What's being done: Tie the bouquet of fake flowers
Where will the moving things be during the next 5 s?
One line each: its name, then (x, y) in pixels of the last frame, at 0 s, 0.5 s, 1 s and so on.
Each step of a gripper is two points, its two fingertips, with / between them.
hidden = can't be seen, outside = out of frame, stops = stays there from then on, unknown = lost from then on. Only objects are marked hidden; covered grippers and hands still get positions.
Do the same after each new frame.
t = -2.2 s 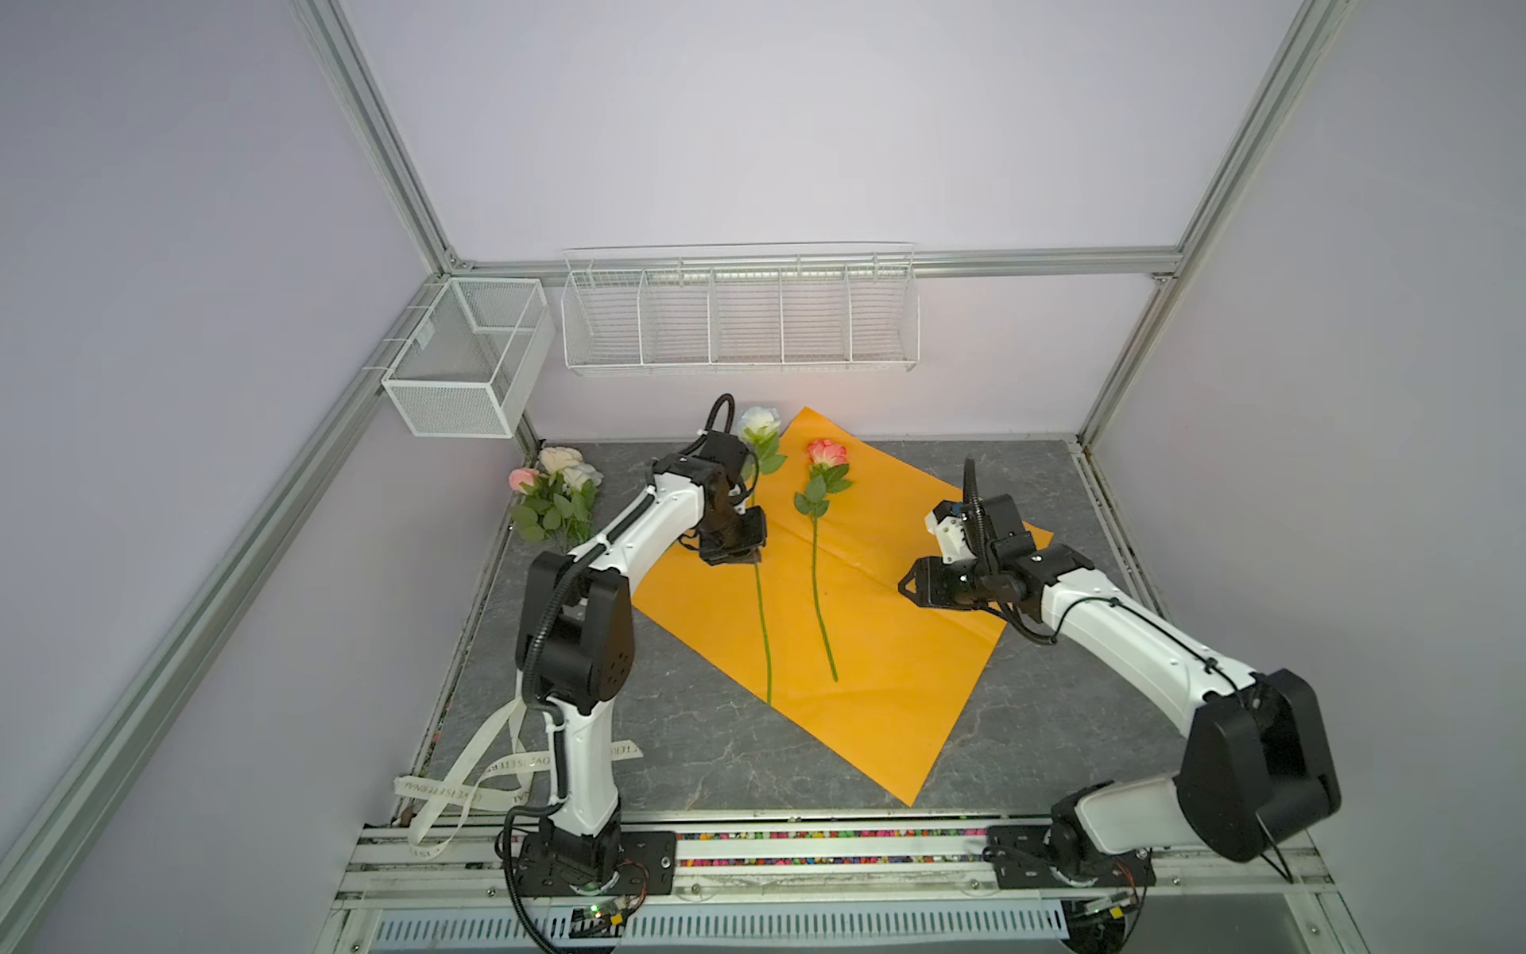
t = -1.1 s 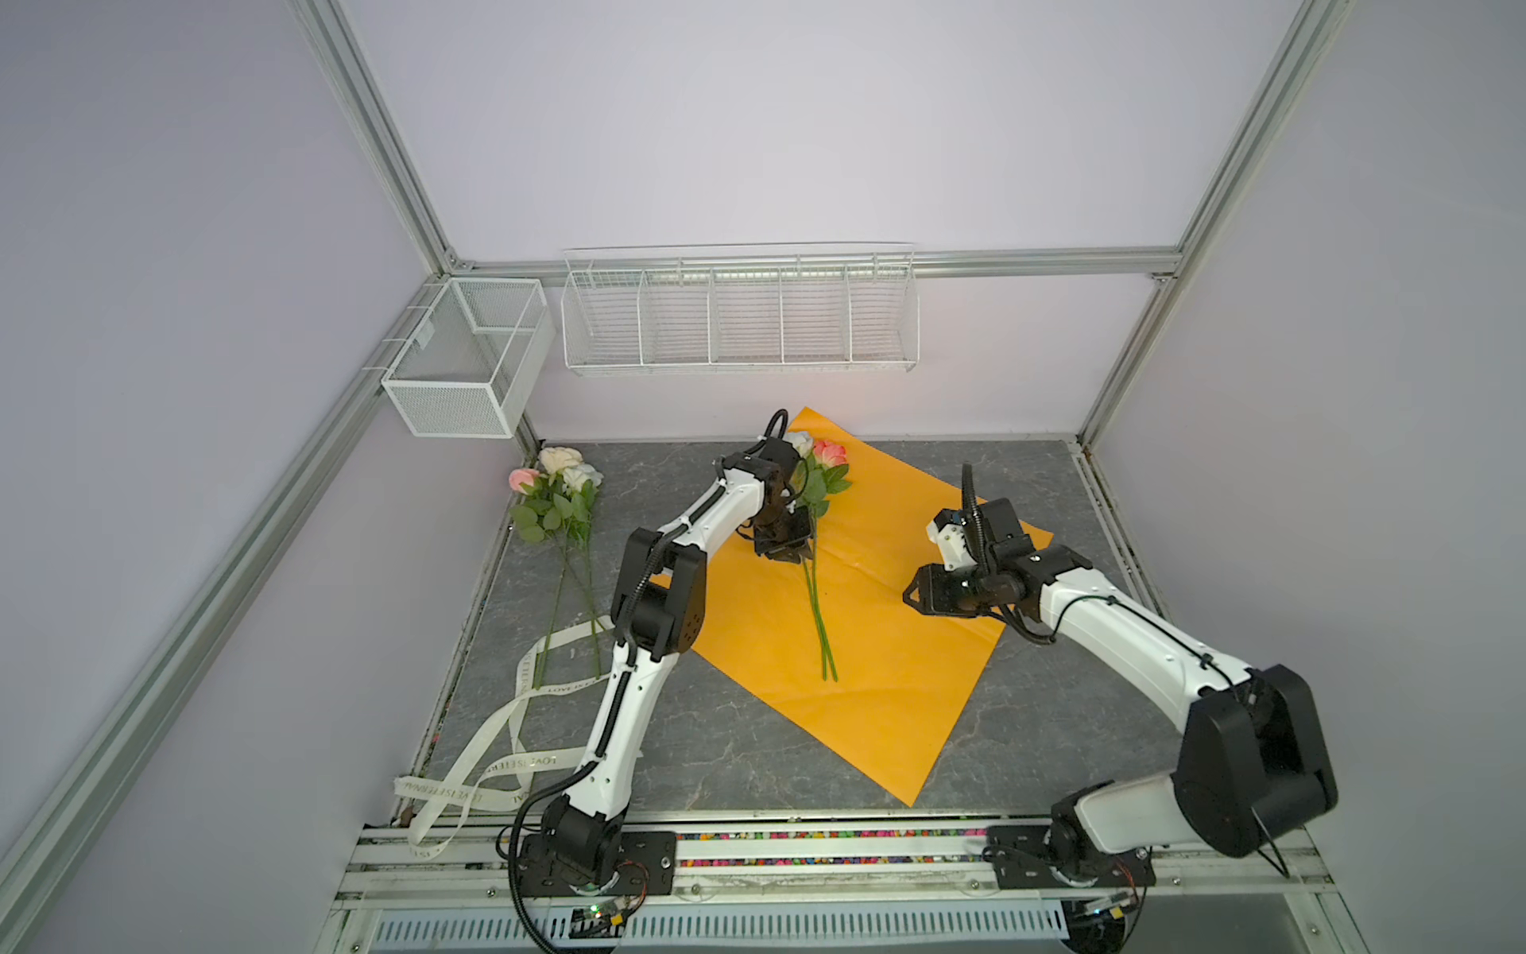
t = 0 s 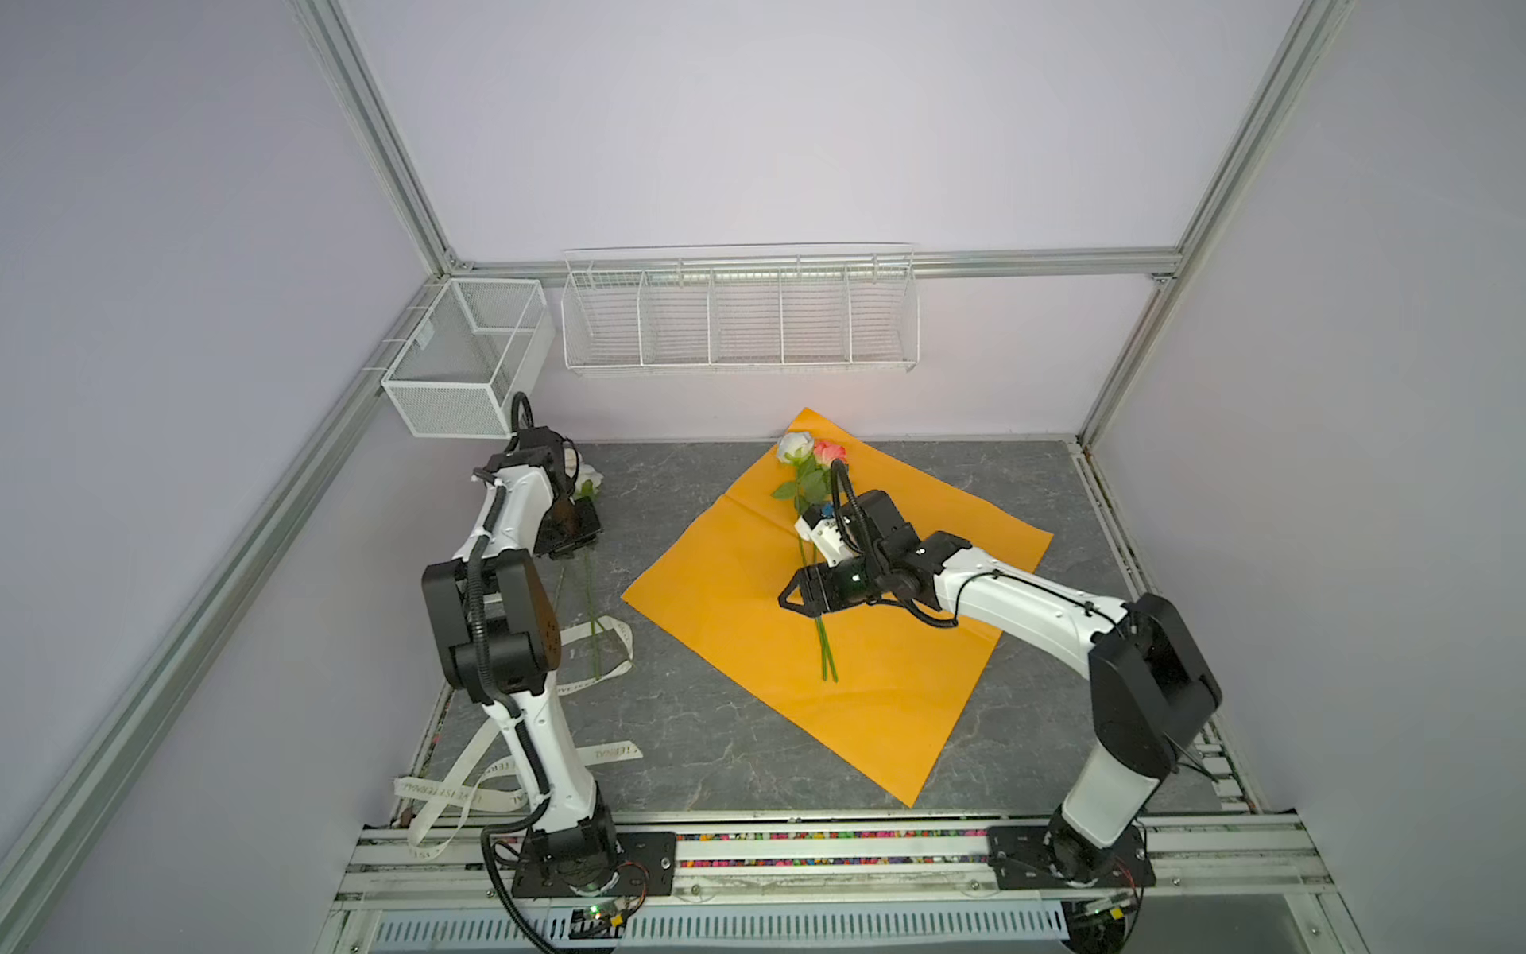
light pink rose: hidden hidden hidden hidden hidden (755, 528) (845, 526) (858, 534) stops
robot's left gripper: (576, 554)/(593, 547) (569, 571)/(585, 564) (578, 580)/(585, 576) (586, 584)/(587, 584) (635, 582)/(636, 581) (742, 568)/(743, 568) (859, 551)/(860, 551) (852, 564)/(855, 563) (832, 543)/(857, 539) (659, 547)/(681, 538) (602, 582)/(618, 577)
robot's right gripper: (780, 601)/(805, 595) (771, 600)/(796, 594) (767, 601)/(792, 596) (770, 602)/(794, 597) (801, 602)/(827, 596) (877, 587)/(906, 586) (926, 592)/(956, 596) (925, 595)/(956, 599) (914, 595)/(943, 599) (853, 586)/(881, 587) (790, 597)/(817, 593)

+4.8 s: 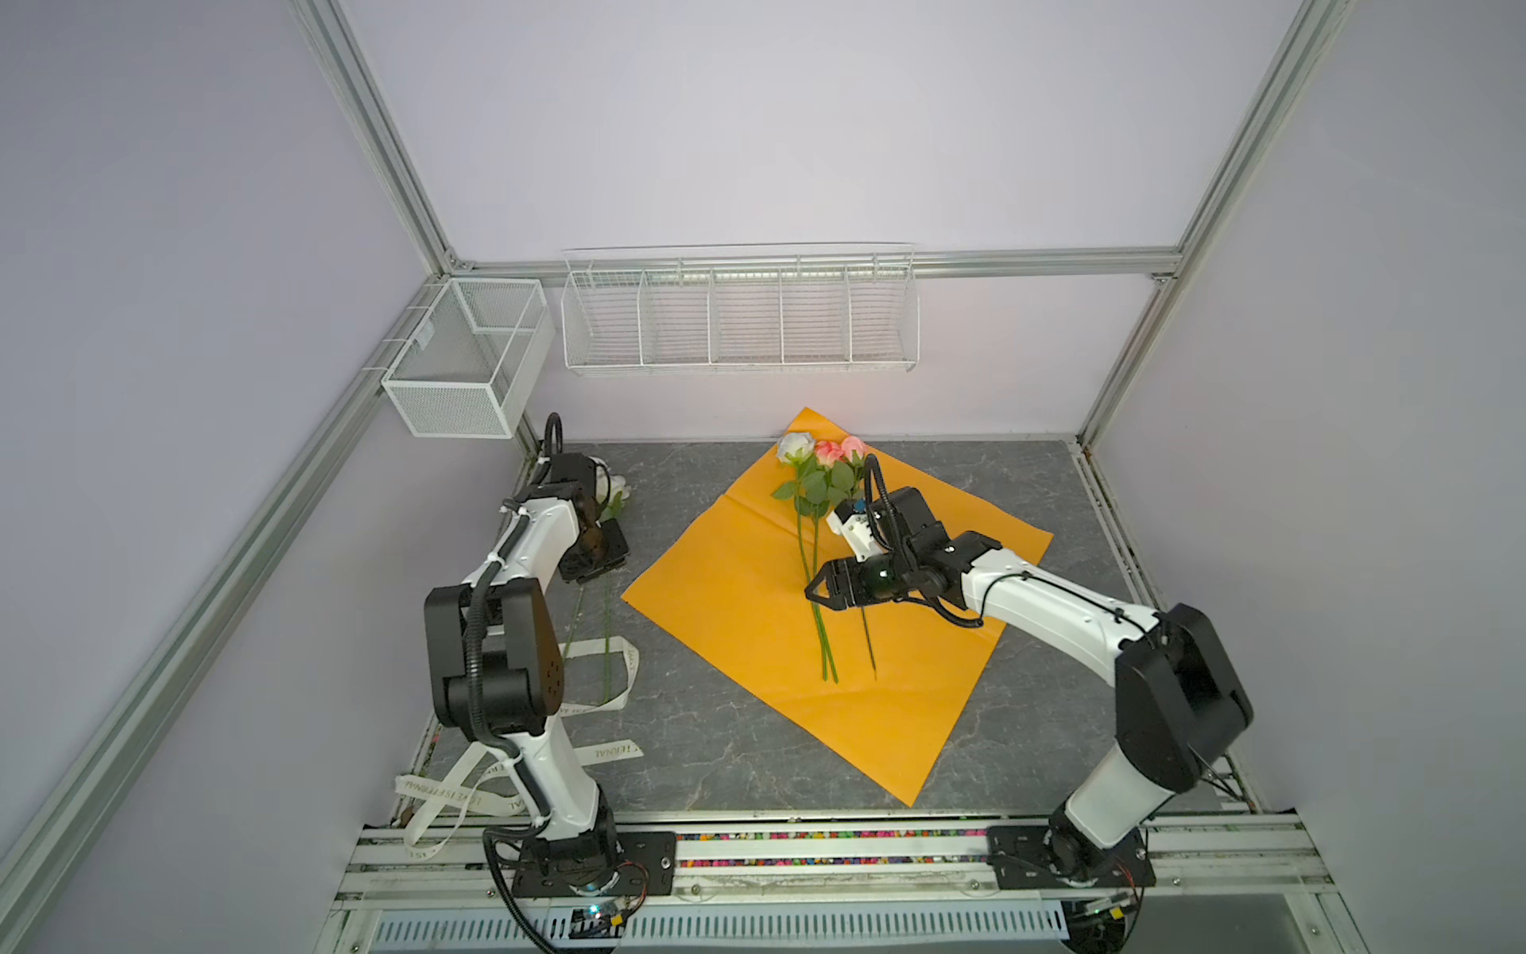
small white rose: (606, 568) (606, 568) (599, 565) hidden hidden (785, 558) stops
robot's left gripper: (601, 574)/(619, 565) (603, 590)/(619, 585) (613, 588)/(614, 588) (625, 566)/(626, 566) (708, 530)/(710, 529) (838, 545)/(839, 545) (711, 555)/(728, 549) (566, 586)/(589, 578) (567, 581)/(587, 576) (581, 574)/(587, 573) (597, 568)/(598, 568)
robot's right gripper: (807, 594)/(834, 589) (788, 595)/(815, 590) (781, 594)/(808, 589) (787, 600)/(816, 595) (855, 585)/(888, 583) (915, 580)/(953, 584) (876, 591)/(908, 593) (812, 599)/(841, 594) (792, 589)/(821, 584) stops

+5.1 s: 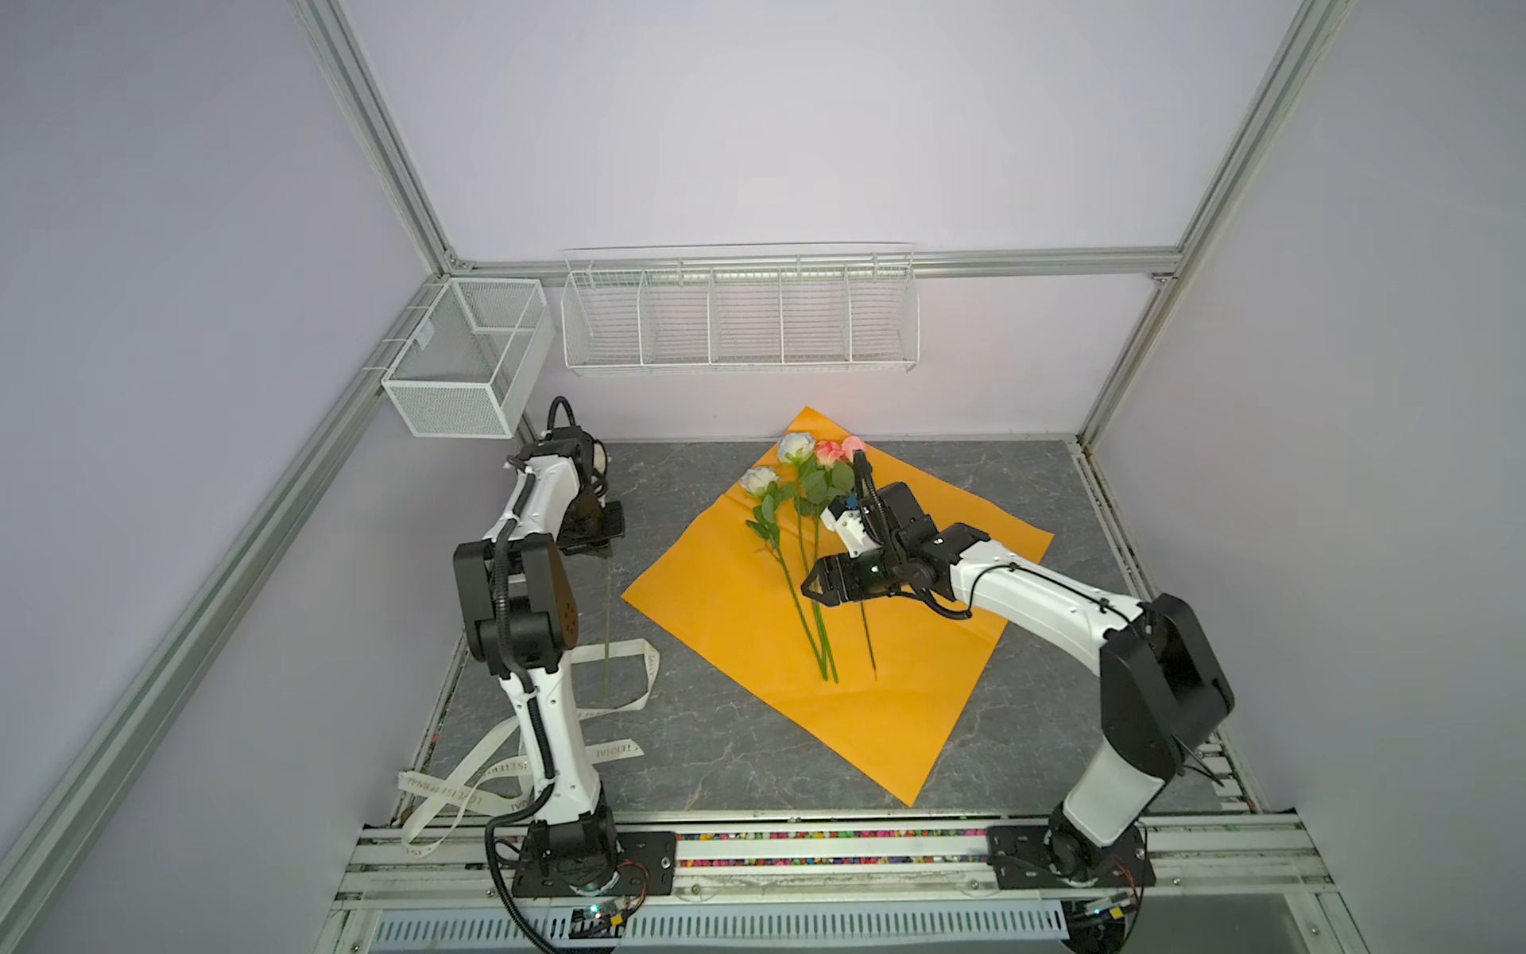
orange wrapping paper: (842, 599) (842, 599) (842, 599) (842, 599) (842, 599) (842, 595) (842, 591) (842, 587) (842, 568) stops
cream rose: (596, 539) (723, 530) (823, 525) stops
robot's left gripper: (610, 554)/(612, 554) (746, 541)/(747, 541) (832, 522)/(833, 522) (835, 535)/(846, 531) (815, 527)/(834, 521) (767, 618)/(787, 611) (730, 601)/(753, 593) (720, 610)/(743, 601) (769, 623)/(783, 618) (828, 676)/(835, 675) (812, 679)/(815, 678)
robot's right gripper: (803, 590)/(833, 585) (891, 576)/(927, 581) (904, 590)/(941, 595) (906, 600)/(943, 605) (914, 618)/(951, 622) (920, 719)/(955, 735) (908, 757)/(947, 778) (869, 713)/(904, 732) (862, 651)/(896, 667) (868, 639)/(901, 655) (894, 661)/(914, 667)

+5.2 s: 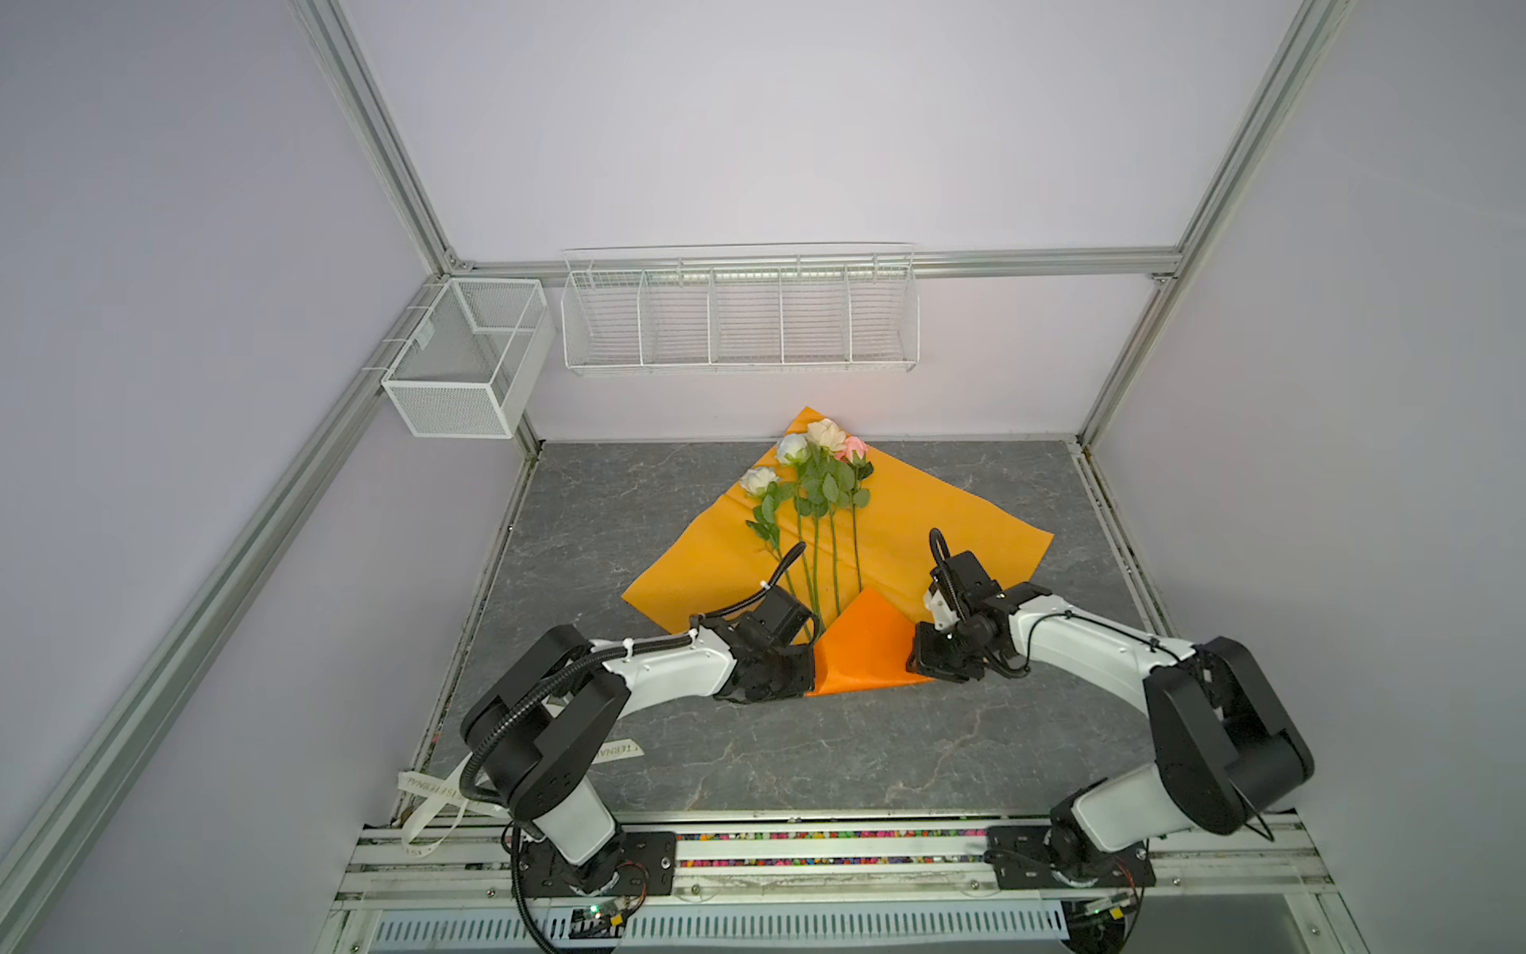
robot's left gripper: (805, 684)/(806, 684) (789, 689)/(790, 689) (778, 689)/(779, 689) (769, 691)/(770, 690) (769, 691)/(770, 691) (763, 693)/(764, 693) (685, 644)/(708, 628) (670, 661)/(698, 636) (661, 637)/(685, 614) (679, 616)/(699, 594) (709, 604)/(725, 579)
robot's right gripper: (908, 668)/(925, 672) (932, 675)/(945, 676) (955, 676)/(965, 677) (953, 664)/(967, 665) (833, 664)/(839, 663) (816, 677)/(820, 676) stops

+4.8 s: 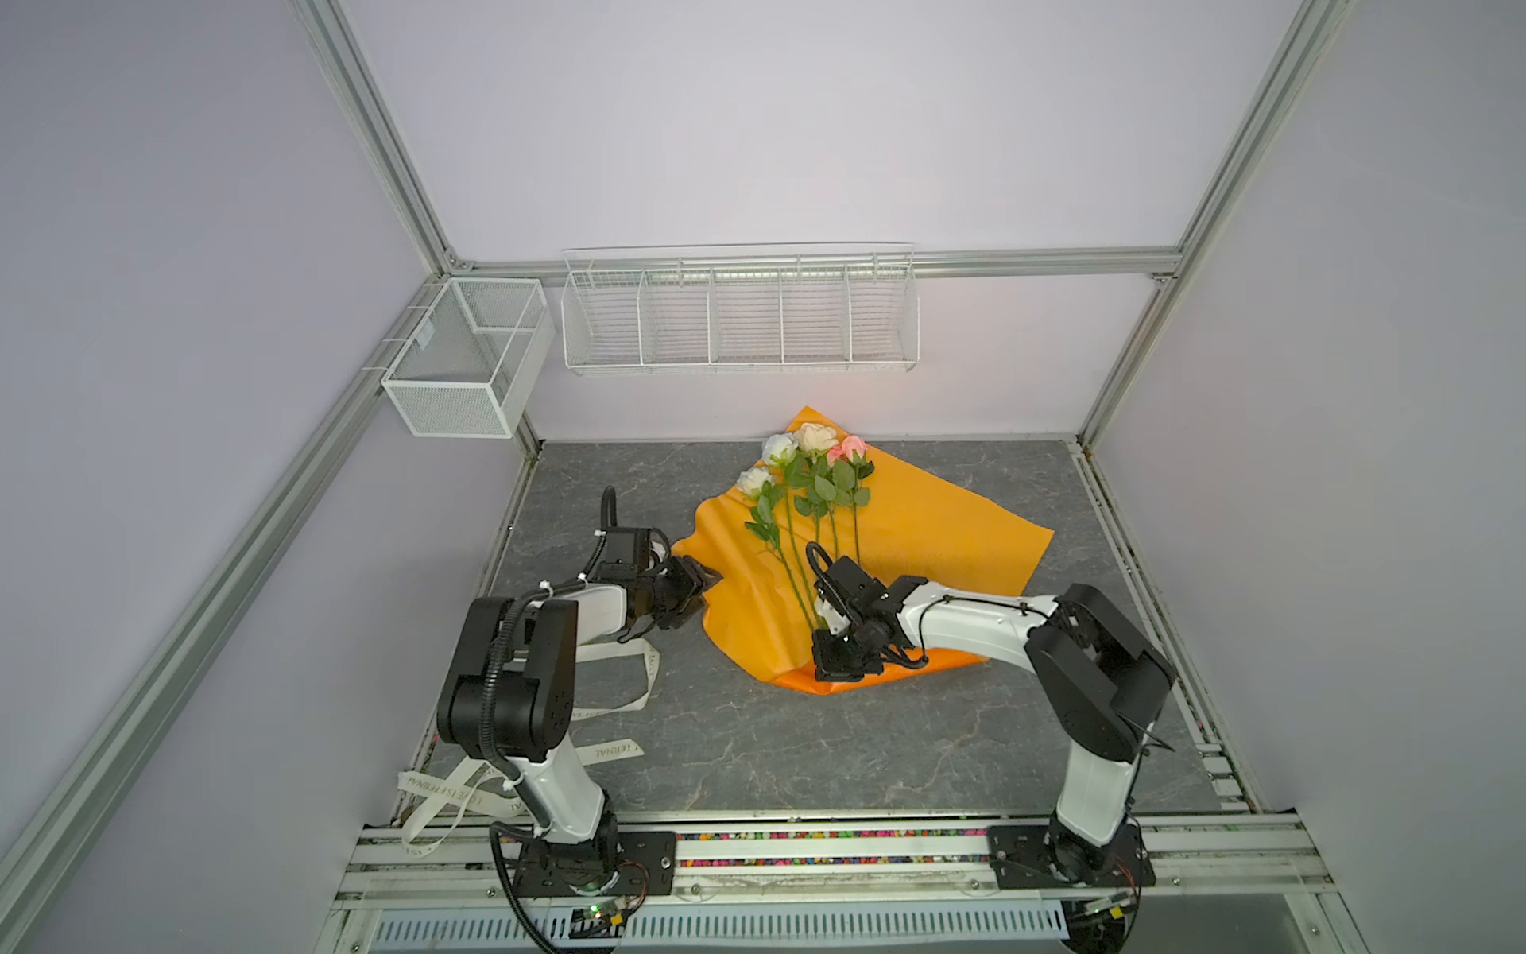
orange wrapping paper: (856, 565) (851, 565) (851, 565) (861, 563) (867, 563) (877, 563) (885, 564) (892, 565) stops
robot's left gripper: (703, 603)/(720, 579) (705, 612)/(718, 588) (700, 591)/(705, 582) (716, 581)/(716, 580) (731, 565)/(732, 565) (793, 527)/(794, 526) (837, 520)/(838, 520) (851, 532)/(852, 532) (865, 536)/(866, 536) (867, 545)/(870, 544) (826, 517)/(839, 511)
robot's right gripper: (817, 677)/(823, 677) (817, 677)/(823, 677) (815, 674)/(822, 674) (818, 655)/(829, 656) (841, 662)/(848, 663) (842, 668)/(850, 669) (843, 665)/(852, 667) (875, 636)/(900, 647) (854, 617)/(882, 632) (854, 618)/(855, 618) (858, 633)/(860, 633)

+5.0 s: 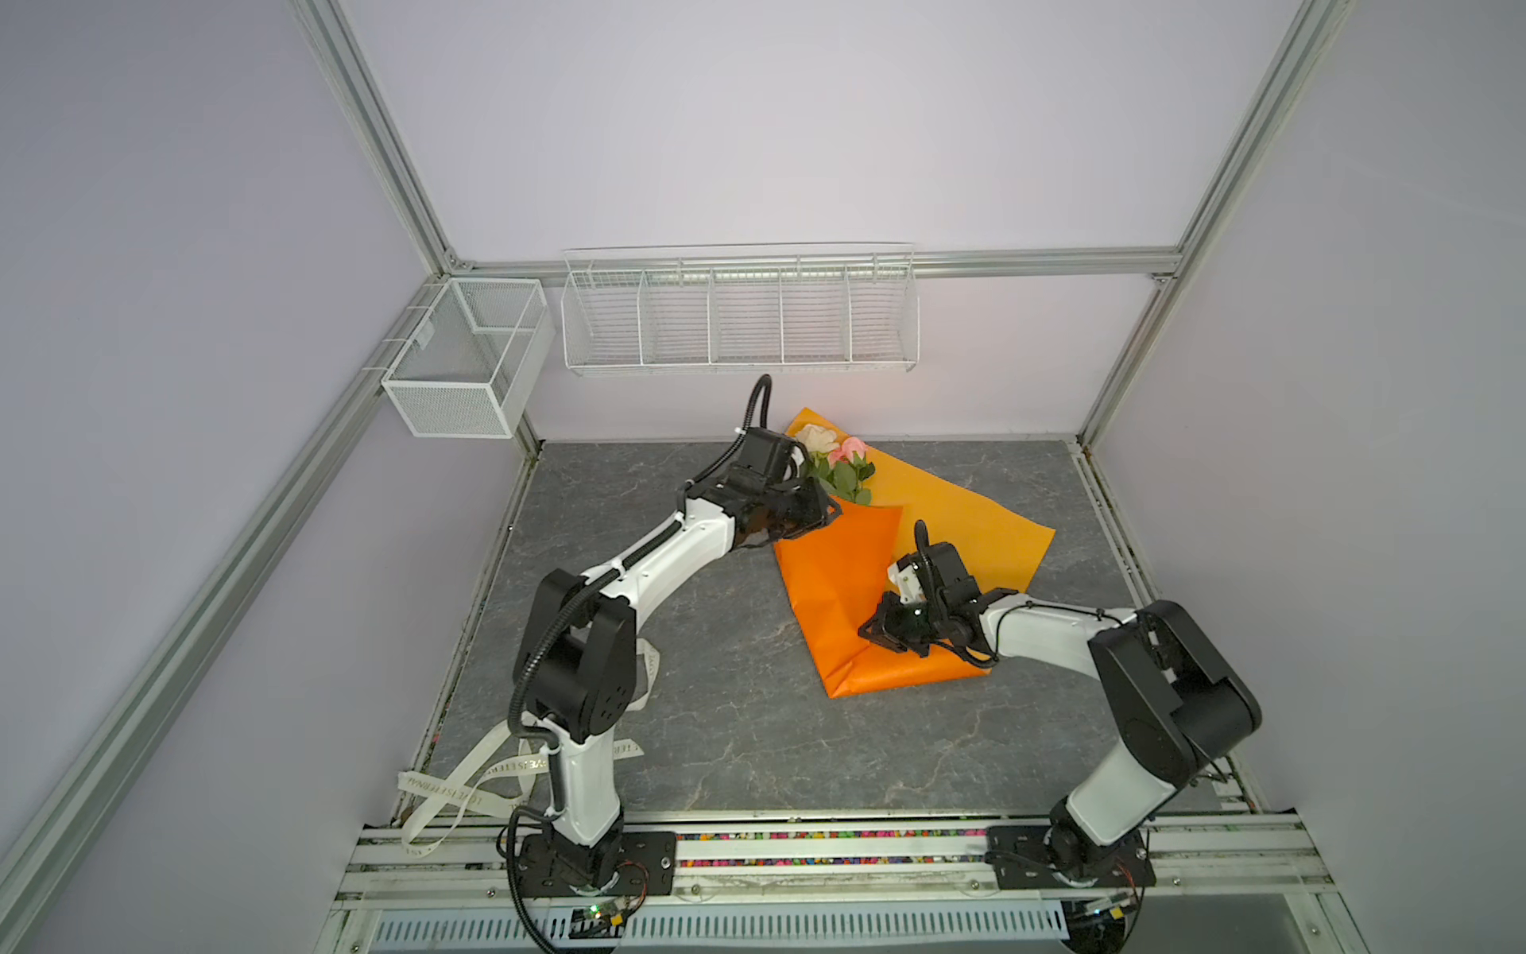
robot's left gripper: (826, 517)/(839, 511) (796, 527)/(800, 524) (768, 516)/(771, 514) (764, 504)/(770, 497) (829, 588)/(829, 588) (861, 685)/(862, 685) (859, 718)/(859, 717) (886, 661)/(887, 661) (874, 680)/(875, 679) (881, 681)/(882, 681) (906, 691)/(907, 691)
robot's right gripper: (858, 633)/(860, 633) (861, 636)/(863, 637) (865, 645)/(866, 646) (866, 646)/(867, 647) (868, 646)/(869, 647) (874, 646)/(875, 646) (877, 649)/(878, 650) (877, 651)/(878, 651) (876, 650)/(879, 651) (898, 621)/(920, 631) (997, 657)/(1023, 683)

